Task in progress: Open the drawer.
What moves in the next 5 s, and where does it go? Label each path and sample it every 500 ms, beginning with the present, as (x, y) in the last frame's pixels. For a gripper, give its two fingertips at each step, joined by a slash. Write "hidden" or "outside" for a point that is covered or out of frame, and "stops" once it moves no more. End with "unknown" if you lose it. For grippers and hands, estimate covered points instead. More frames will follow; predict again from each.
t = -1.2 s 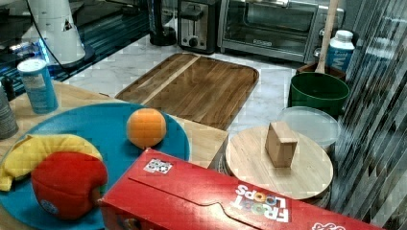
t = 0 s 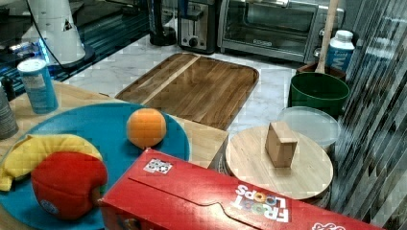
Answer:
wooden drawer with black handle: hidden hidden hidden hidden hidden hidden hidden hidden hidden (135, 125) (145, 116)
black robot gripper: (158, 21)/(184, 15) (153, 34)/(178, 28) (147, 47)/(173, 40) (141, 60)/(168, 52) (140, 77)/(166, 67) (139, 93)/(164, 81) (137, 102)/(162, 91) (134, 111)/(160, 102) (143, 108)/(169, 99) (156, 103)/(181, 93) (168, 93)/(191, 85)

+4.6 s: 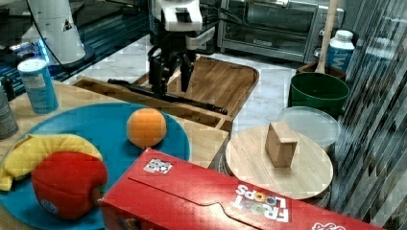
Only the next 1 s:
wooden drawer with black handle: (135, 125) (147, 114) (159, 104)
black robot gripper: (158, 102)/(184, 91) (171, 91)/(192, 83) (183, 80)/(201, 75)

